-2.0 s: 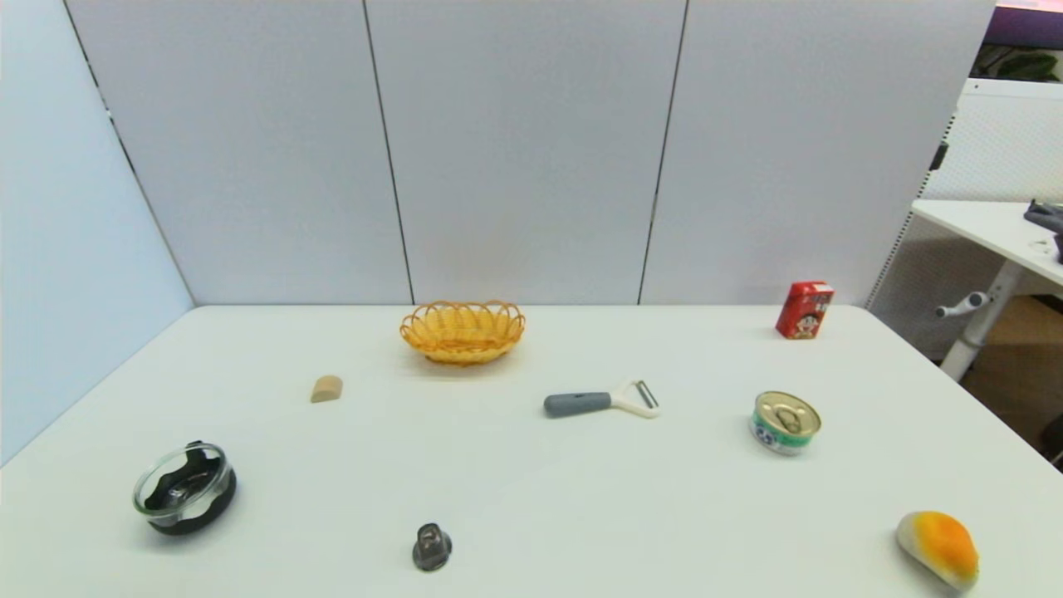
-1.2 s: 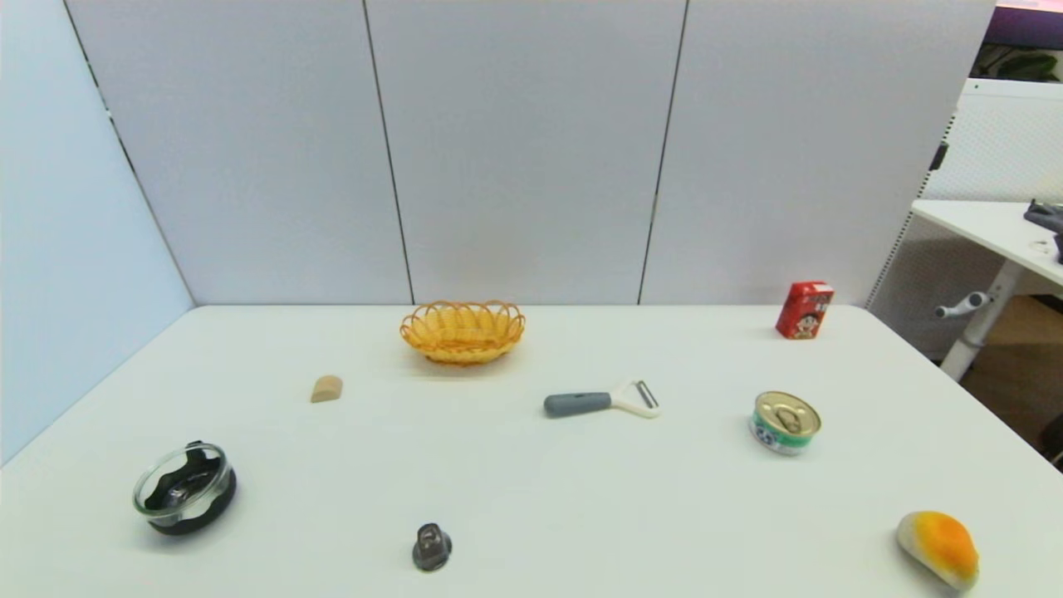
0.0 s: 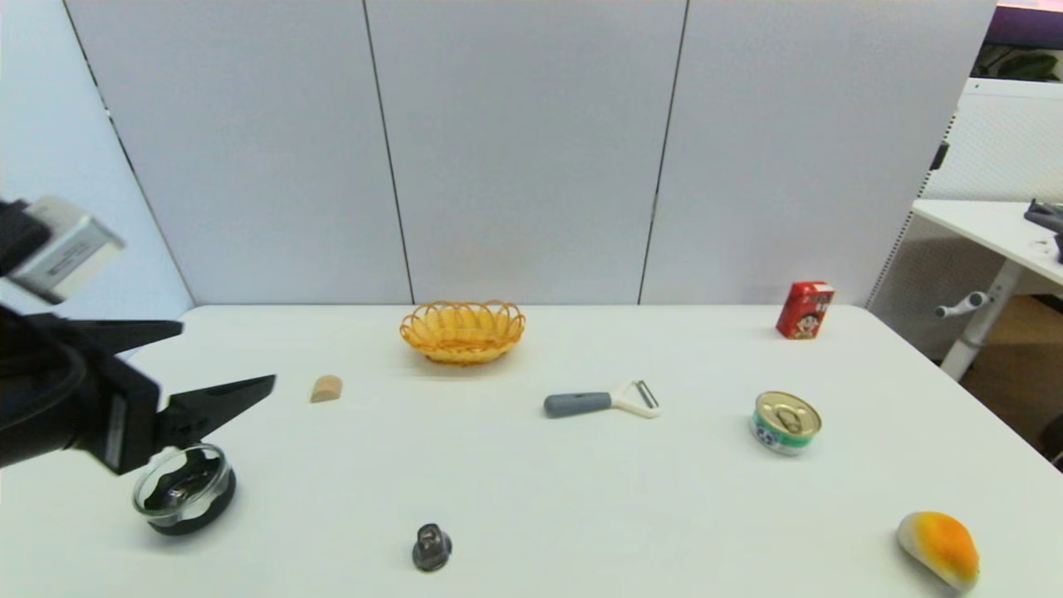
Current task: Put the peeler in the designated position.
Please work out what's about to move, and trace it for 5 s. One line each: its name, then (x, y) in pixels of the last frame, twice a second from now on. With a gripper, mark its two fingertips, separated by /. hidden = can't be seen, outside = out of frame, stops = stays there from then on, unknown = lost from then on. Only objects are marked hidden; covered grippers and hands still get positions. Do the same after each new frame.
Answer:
black robot gripper: (183, 327)/(276, 379) (406, 318)/(468, 373) (522, 329)/(574, 383) (569, 343)/(616, 397) (590, 370)/(623, 415) (589, 375)/(612, 422) (585, 375)/(605, 427) stops

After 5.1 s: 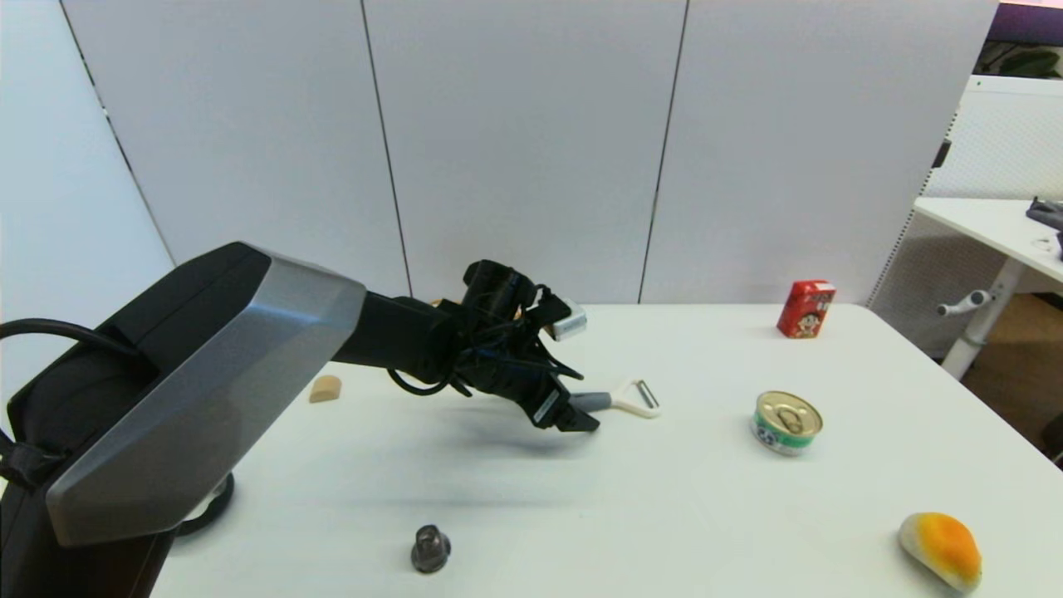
white peeler with gray handle: (603, 400) (603, 400) (602, 398) (596, 386) (591, 381) (559, 322) (478, 286) (451, 270) stops
black robot gripper: (585, 377)/(600, 425) (583, 377)/(599, 423) (583, 377)/(592, 413) (581, 379)/(582, 403) (577, 372)/(576, 398) (539, 314)/(543, 341) (453, 282)/(462, 302) (425, 267)/(433, 285) stops

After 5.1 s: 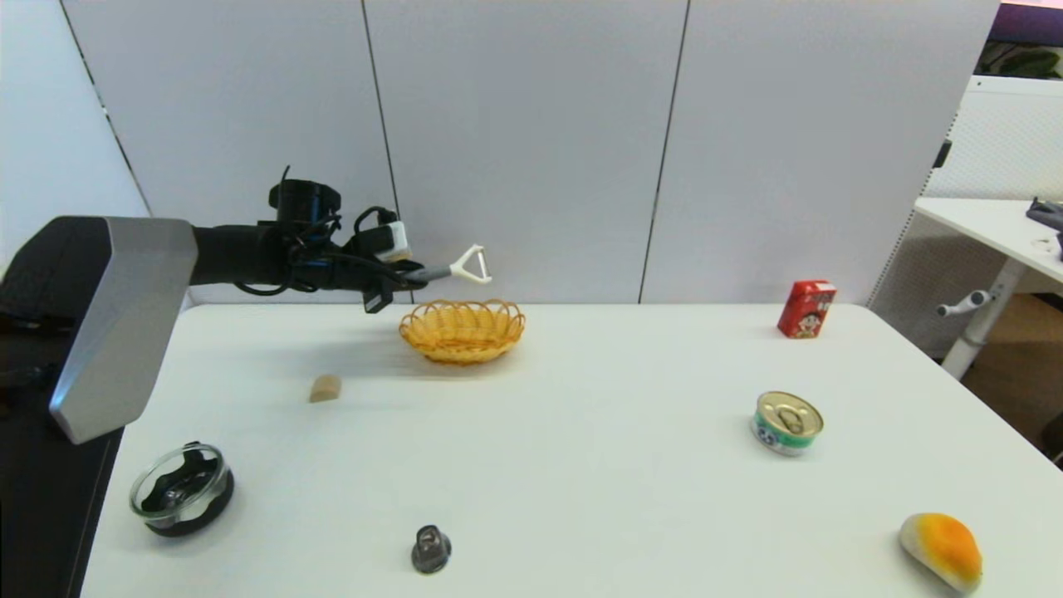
white peeler with gray handle: (445, 271) (446, 276) (447, 281) (449, 286) (450, 290) (452, 295) (453, 302) (453, 314) stops
black robot gripper: (423, 267)/(427, 284) (425, 271)/(429, 288) (427, 275)/(430, 292) (429, 279)/(432, 296) (429, 284)/(432, 301) (430, 289)/(433, 306) (428, 286)/(431, 311) (420, 270)/(424, 316) (399, 239)/(407, 296) (335, 207)/(360, 277) (259, 197)/(303, 279)

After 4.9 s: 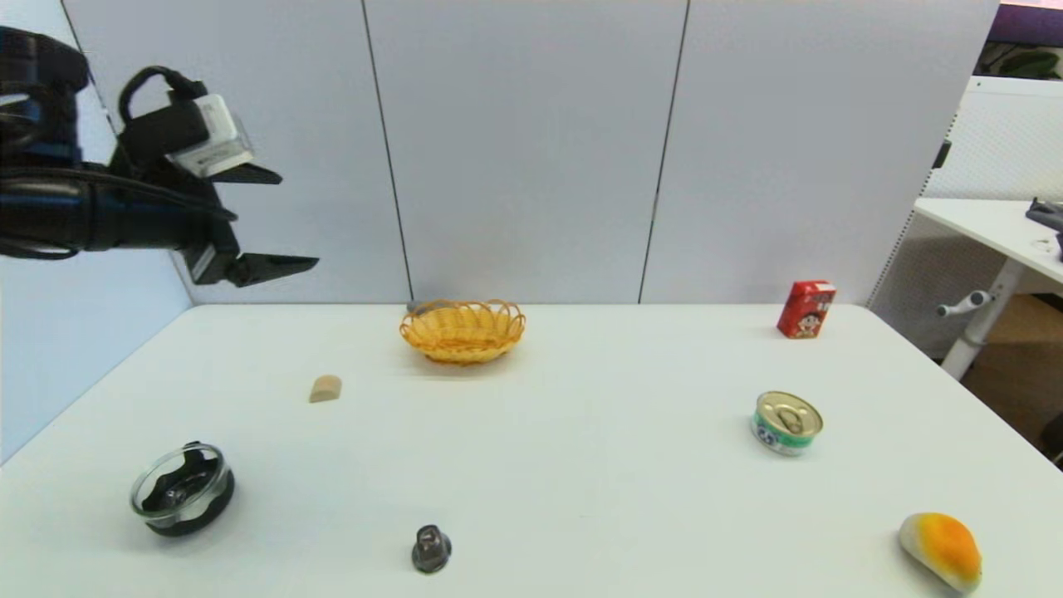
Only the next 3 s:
black robot gripper: (281, 179)/(319, 261) (127, 339)/(203, 429) (28, 500)/(126, 596) outside outside outside outside

